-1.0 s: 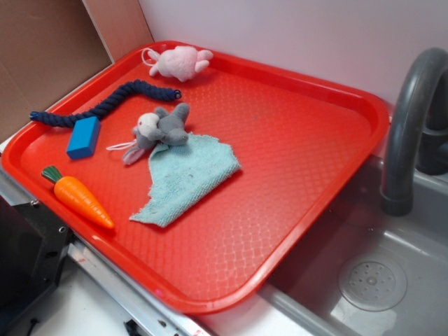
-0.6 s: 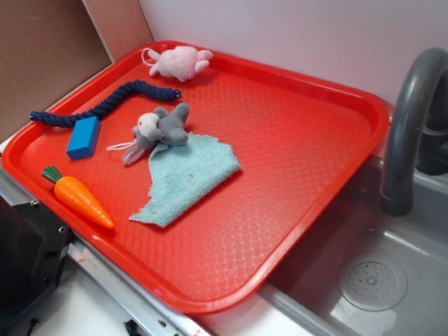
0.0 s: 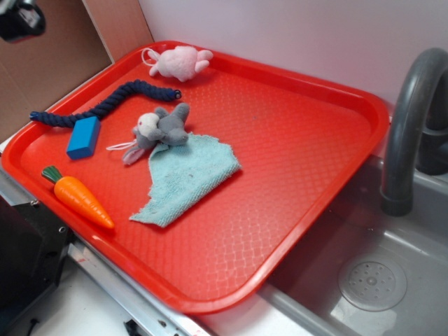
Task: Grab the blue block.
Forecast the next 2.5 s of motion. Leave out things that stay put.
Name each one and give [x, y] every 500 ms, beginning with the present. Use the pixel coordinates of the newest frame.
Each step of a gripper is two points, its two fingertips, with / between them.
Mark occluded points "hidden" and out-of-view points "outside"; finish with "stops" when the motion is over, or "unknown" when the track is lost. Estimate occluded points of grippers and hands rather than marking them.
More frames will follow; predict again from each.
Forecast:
blue block: [83, 138] [83, 138] [83, 138] [84, 124] [85, 111] [85, 100]
robot's right gripper: outside/[28, 25] [8, 84]/[59, 62] [56, 127]/[102, 115] [80, 135]/[122, 127] [87, 133]/[119, 127] [81, 83]/[116, 80]

